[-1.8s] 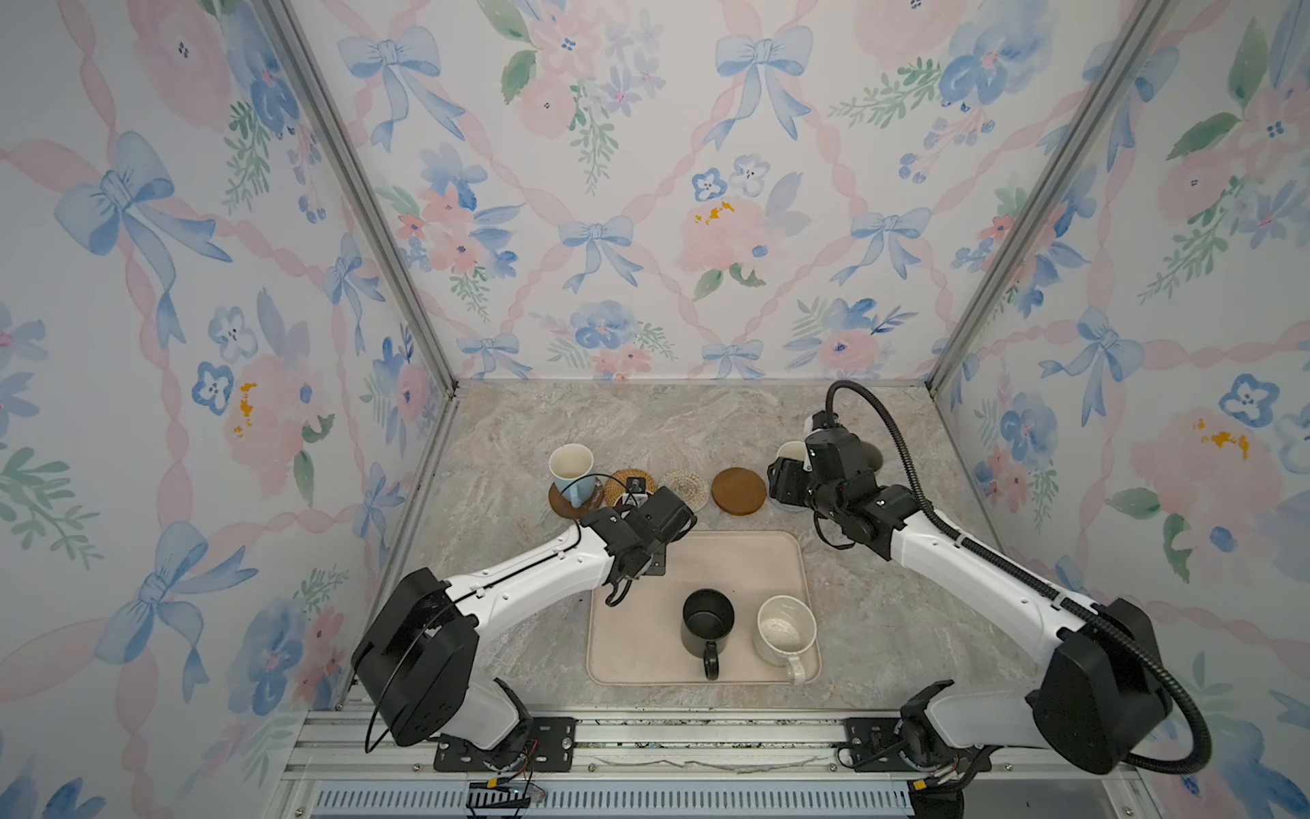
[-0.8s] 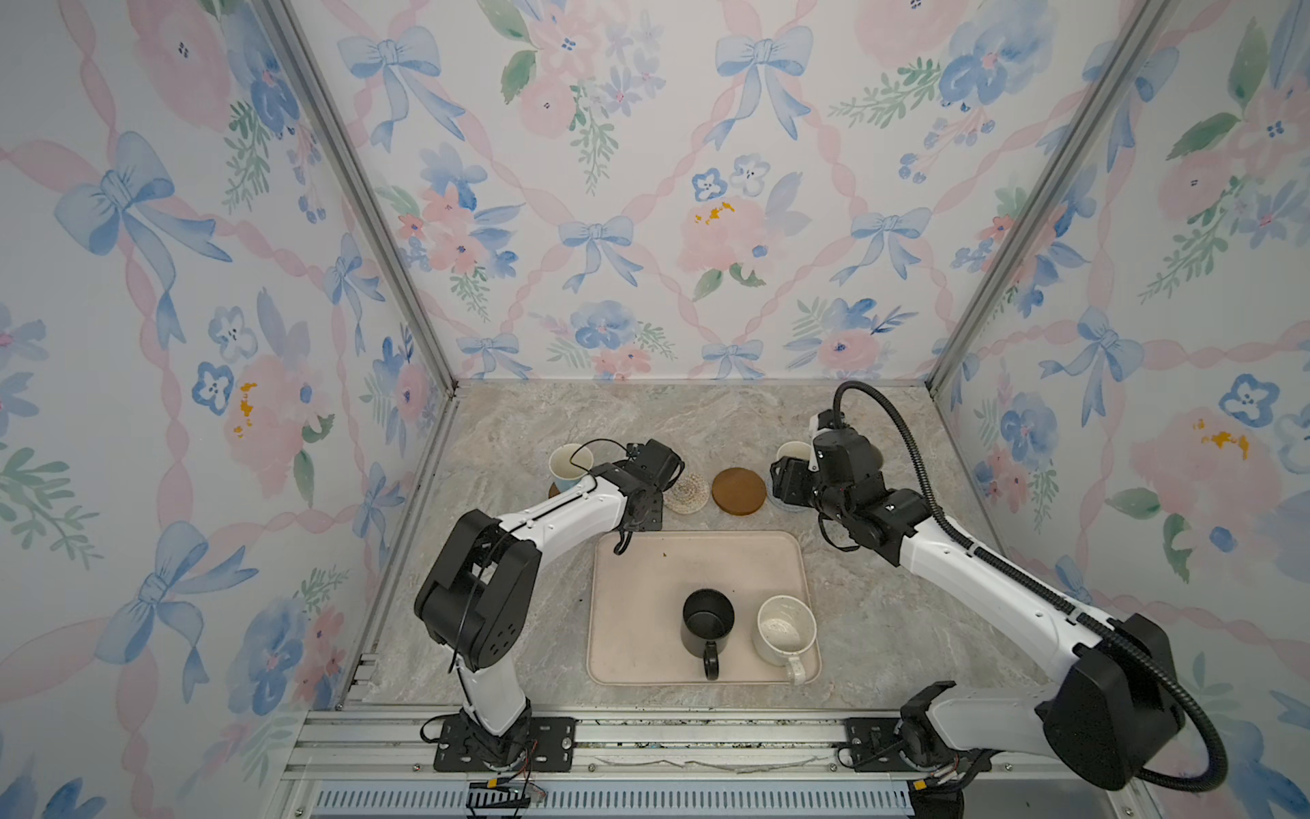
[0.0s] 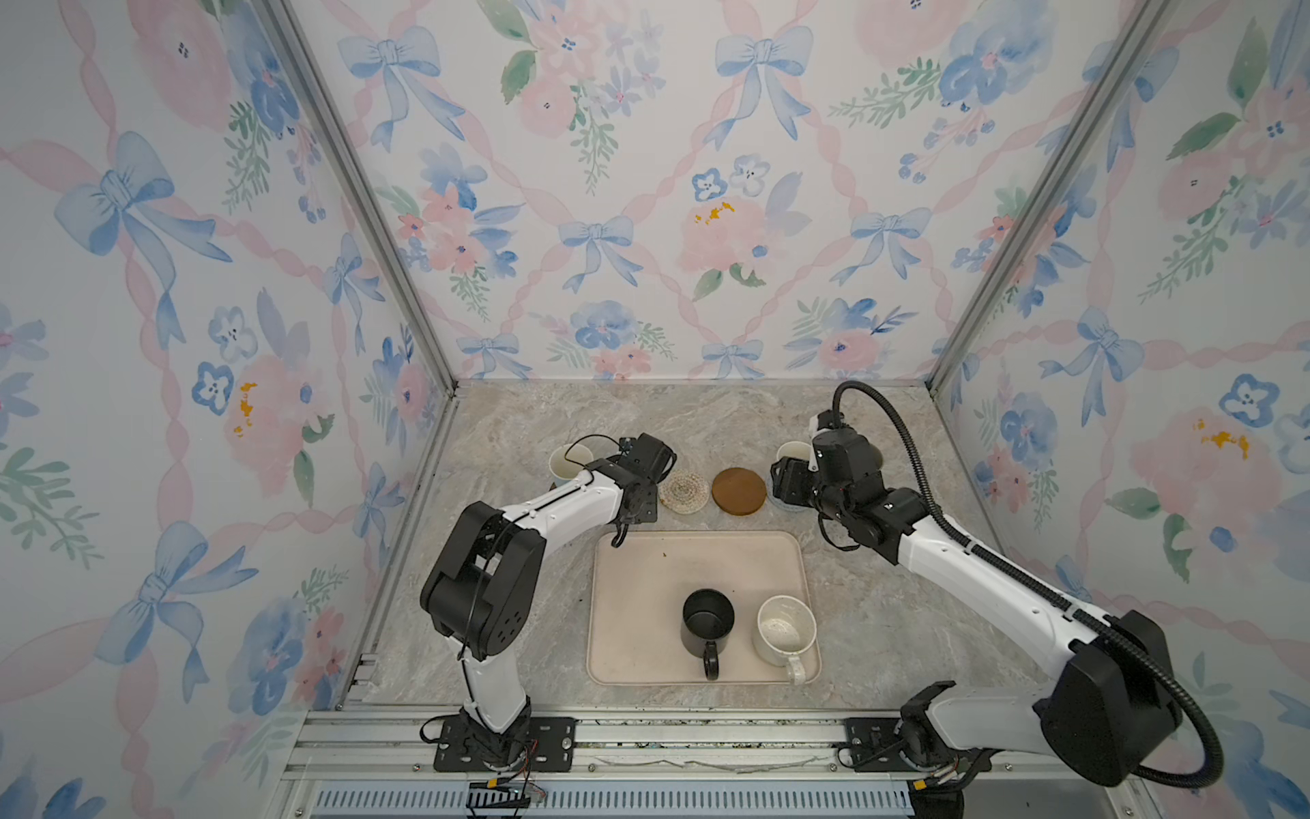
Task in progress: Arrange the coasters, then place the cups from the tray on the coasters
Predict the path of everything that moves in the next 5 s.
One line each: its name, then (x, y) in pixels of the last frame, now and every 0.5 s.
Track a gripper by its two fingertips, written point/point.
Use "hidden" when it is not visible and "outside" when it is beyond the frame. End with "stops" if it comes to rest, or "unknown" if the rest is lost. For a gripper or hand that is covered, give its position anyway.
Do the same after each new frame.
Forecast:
robot's left gripper: (625, 509)/(630, 509) (624, 509)/(629, 508) (626, 505)/(630, 505) (627, 505)/(631, 505) (621, 503)/(641, 502) (623, 489)/(646, 488) (660, 451)/(685, 450) (662, 475)/(684, 476) stops
robot's right gripper: (773, 468)/(803, 473) (772, 469)/(802, 474) (772, 469)/(802, 474) (772, 469)/(803, 474) (772, 469)/(802, 474) (773, 473)/(803, 478) (772, 501)/(807, 496) (779, 588)/(812, 572) (796, 640)/(830, 626) (792, 668)/(823, 657) (778, 680)/(805, 670)

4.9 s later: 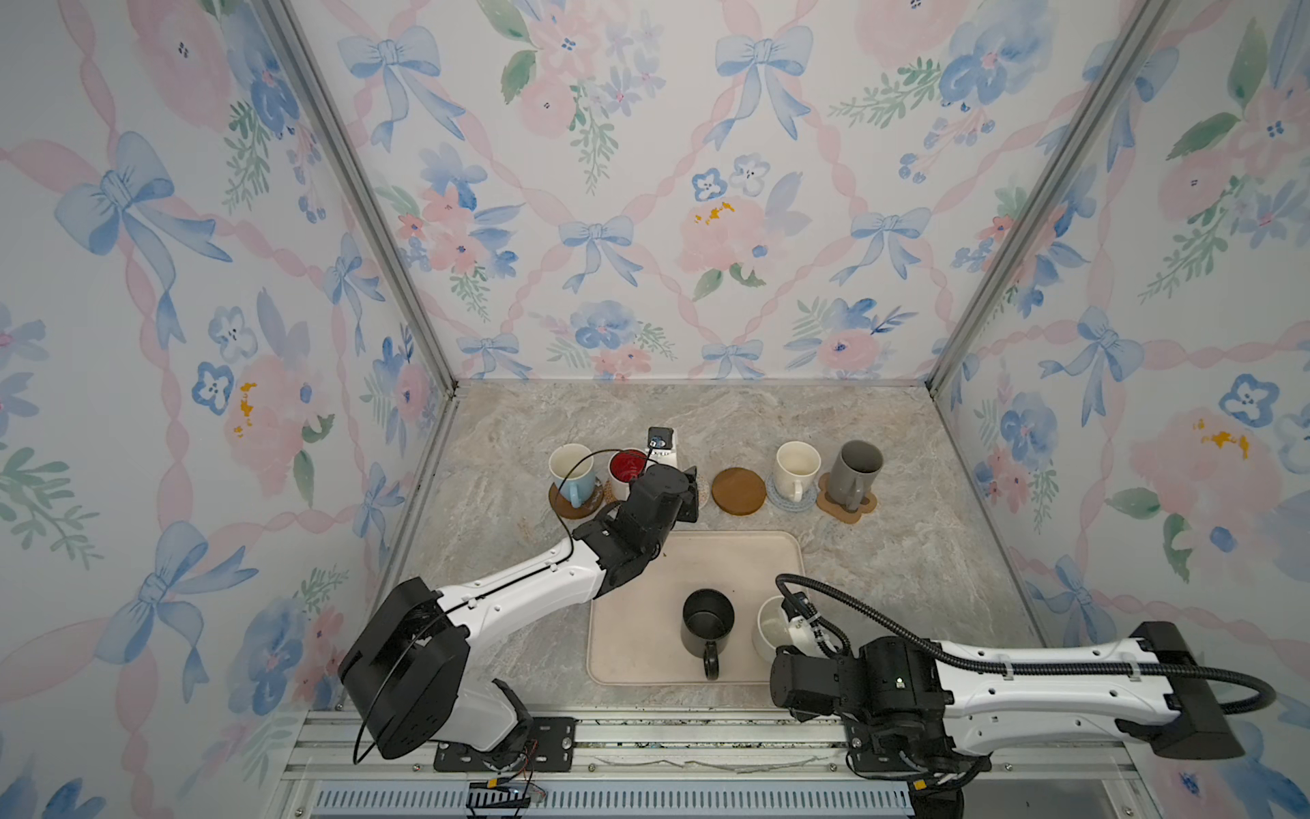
wide white mug: (786, 633) (786, 633) (786, 633) (786, 628) (785, 619) (784, 609) (780, 597) (776, 576) (766, 539) (751, 495) (750, 475)
robot's right gripper: (778, 680)/(807, 669) (780, 673)/(805, 667) (781, 673)/(801, 669) (786, 670)/(795, 668) (786, 661)/(795, 659) (785, 641)/(794, 639) (782, 627)/(790, 625) (778, 605)/(787, 603) (767, 566)/(776, 564) (751, 524)/(759, 523) (748, 497)/(756, 496)

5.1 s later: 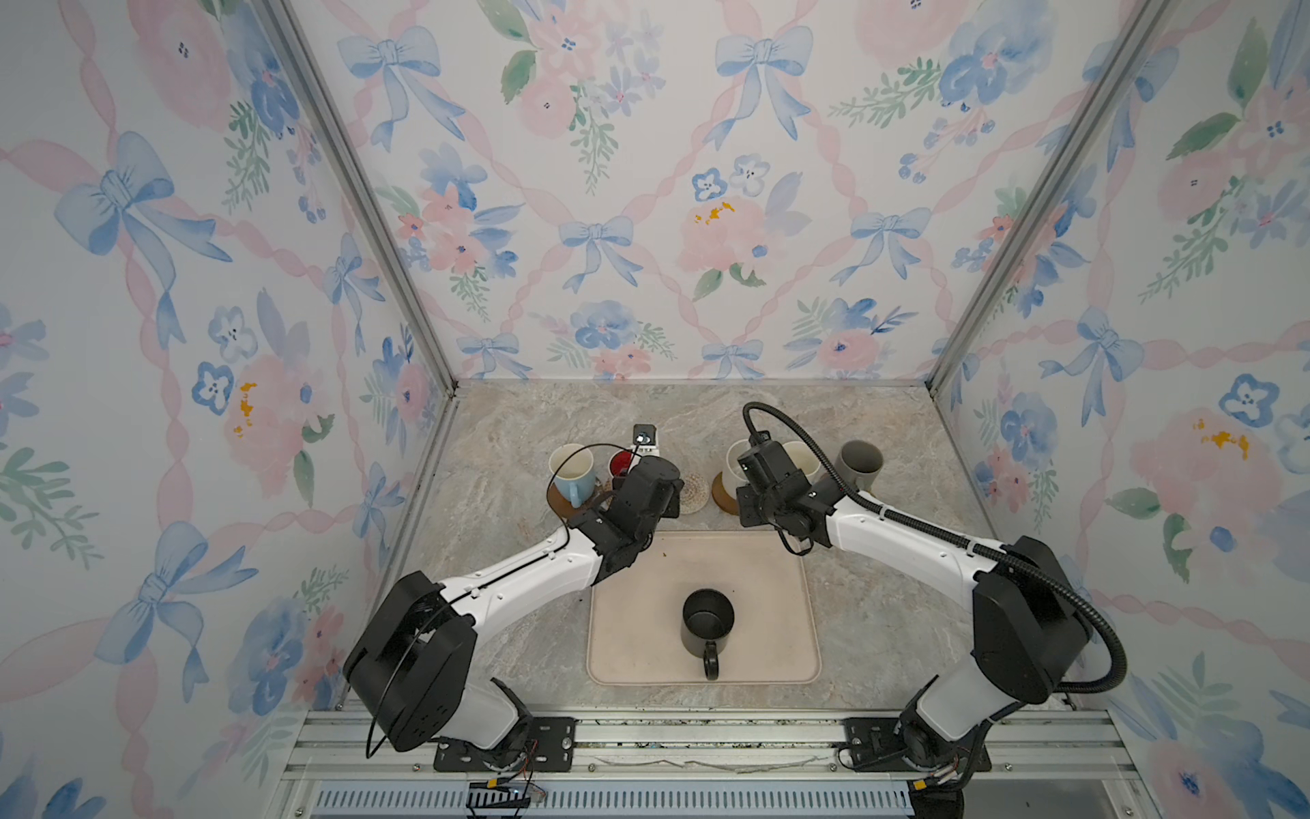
robot's left gripper: (644, 471)/(669, 472) (643, 471)/(668, 471) (642, 470)/(667, 471) (643, 470)/(667, 471) (642, 470)/(666, 471) (642, 470)/(666, 471) (642, 470)/(667, 471) (641, 470)/(666, 470) (641, 470)/(666, 471) (644, 471)/(669, 472) (668, 501)/(694, 506)
robot's right gripper: (750, 496)/(758, 495) (742, 494)/(749, 492) (743, 495)/(750, 493) (744, 497)/(752, 495) (746, 499)/(753, 497) (745, 500)/(753, 498) (744, 500)/(752, 499) (743, 500)/(753, 498) (739, 497)/(754, 494) (742, 492)/(767, 490) (754, 471)/(783, 470)

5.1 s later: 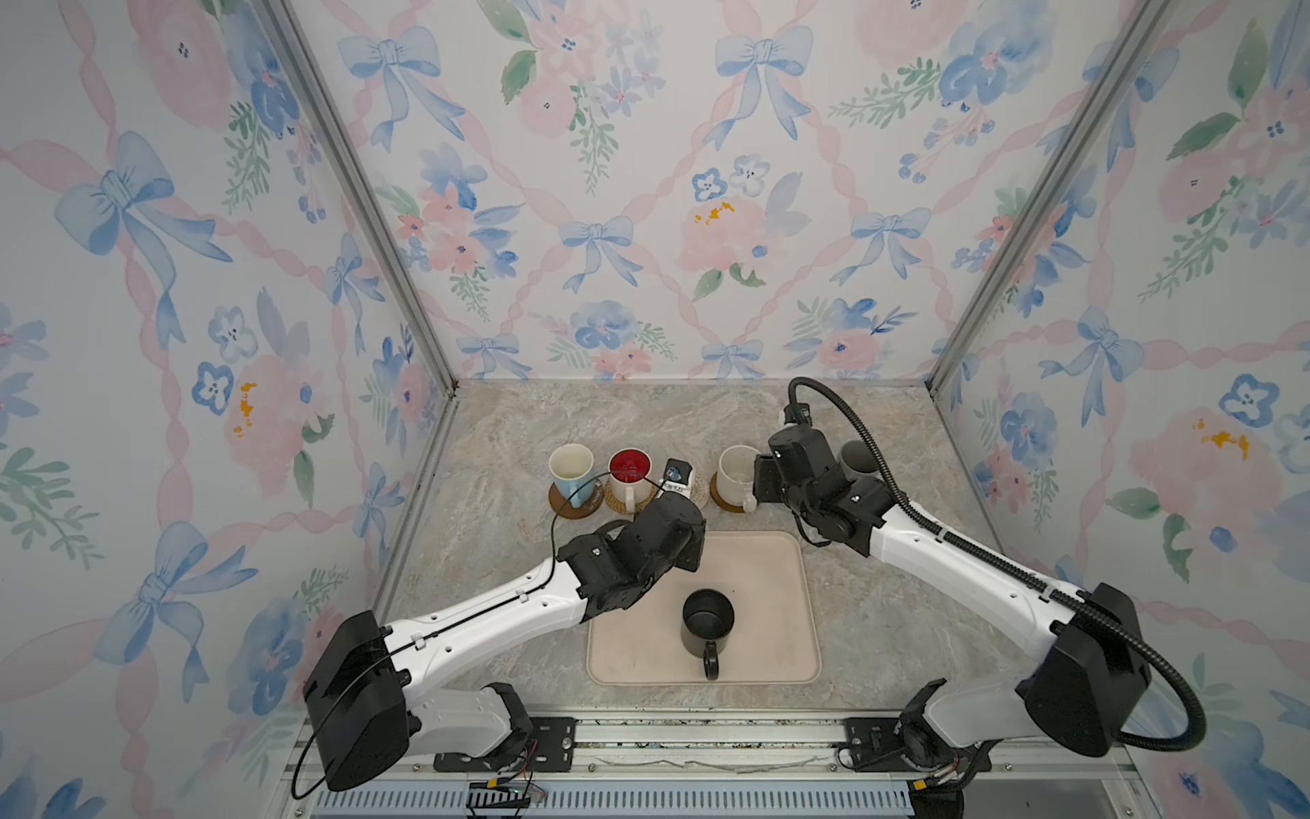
black mug: (708, 624) (708, 624) hidden hidden hidden hidden hidden (706, 594) (704, 588) (694, 554) (687, 513)
robot's left gripper: (676, 517)/(701, 524) (691, 584)/(714, 593) (694, 637)/(718, 647) (699, 661)/(723, 671) (696, 664)/(722, 674) (677, 644)/(702, 652) (675, 629)/(697, 635) (685, 628)/(693, 630) (686, 622)/(692, 624) (677, 585)/(683, 586) (675, 539)/(681, 540)

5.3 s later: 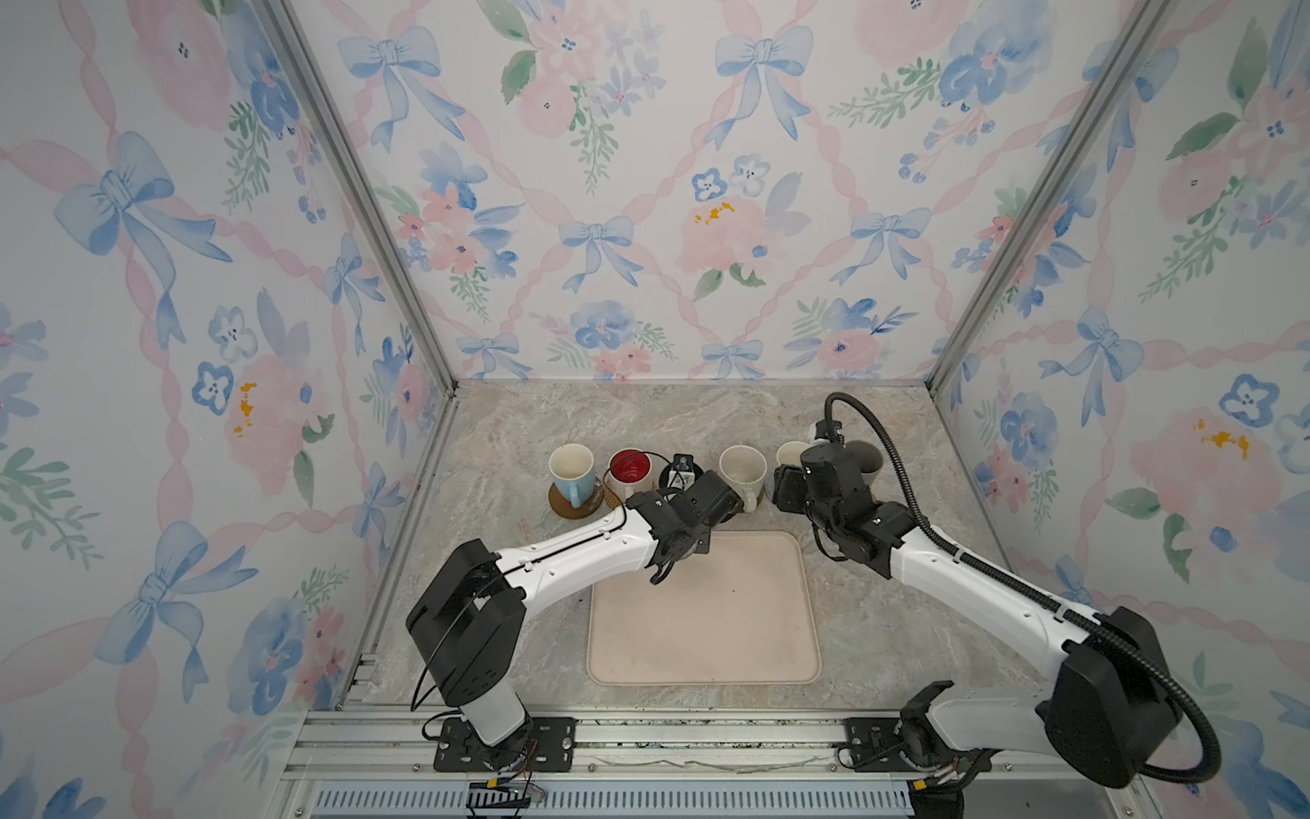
robot's left gripper: (675, 524)/(682, 524) (680, 506)/(686, 507) (680, 505)/(686, 506) (678, 504)/(683, 504) (678, 508)/(684, 509) (677, 508)/(683, 509) (676, 503)/(691, 504) (672, 489)/(701, 492) (665, 464)/(712, 469) (604, 470)/(661, 473) (516, 493)/(574, 489)
robot's right gripper: (777, 471)/(807, 476) (778, 471)/(809, 475) (777, 474)/(807, 479) (774, 477)/(804, 481) (774, 476)/(803, 481) (775, 476)/(804, 480) (775, 476)/(804, 480) (774, 475)/(807, 480) (768, 463)/(816, 465) (794, 461)/(848, 460) (854, 480)/(912, 484)

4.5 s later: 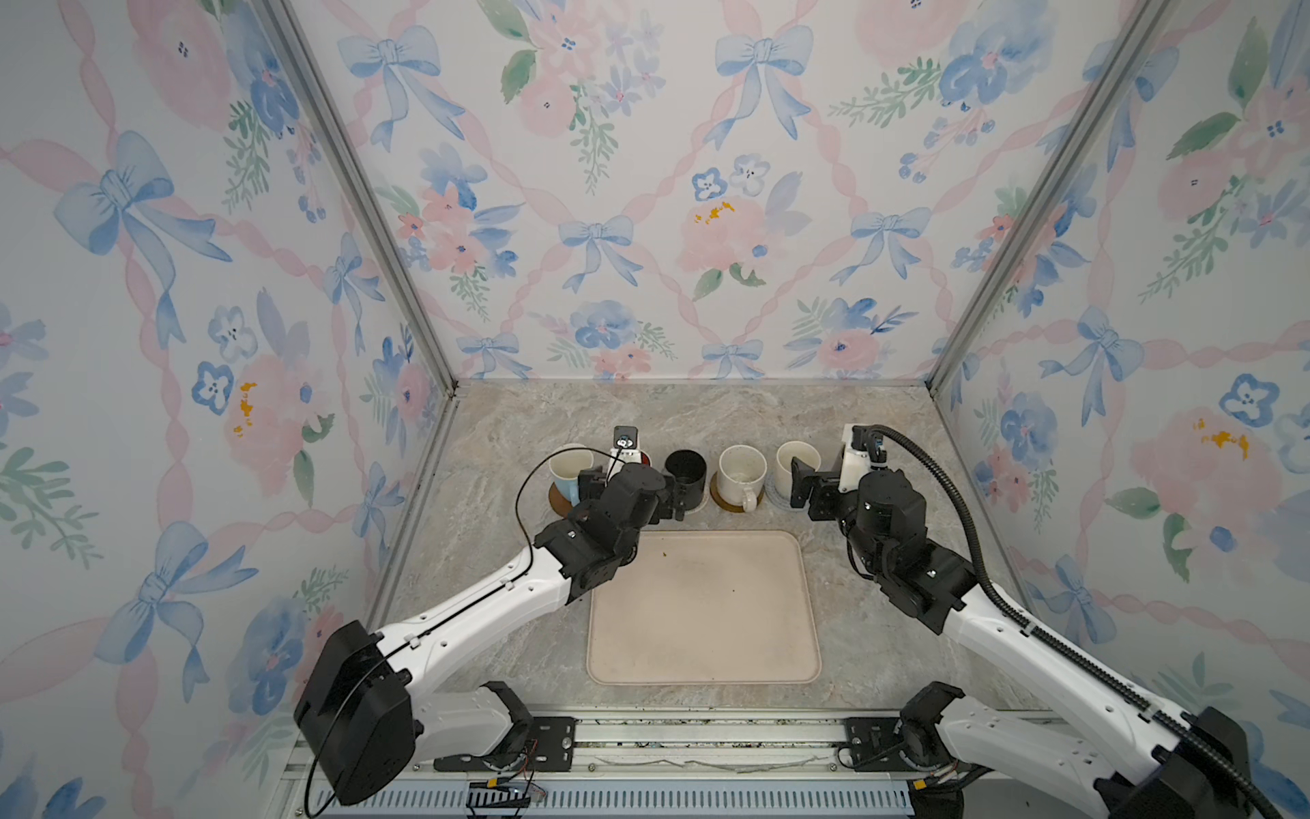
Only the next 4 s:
robot's left gripper: (604, 470)/(661, 473) (516, 493)/(574, 489) (485, 520)/(541, 509) (494, 520)/(548, 513) (502, 505)/(555, 503) stops
robot's right gripper: (794, 461)/(848, 460) (854, 480)/(912, 484) (855, 489)/(909, 494) (853, 490)/(902, 496) (850, 484)/(898, 488) (842, 491)/(888, 492) stops

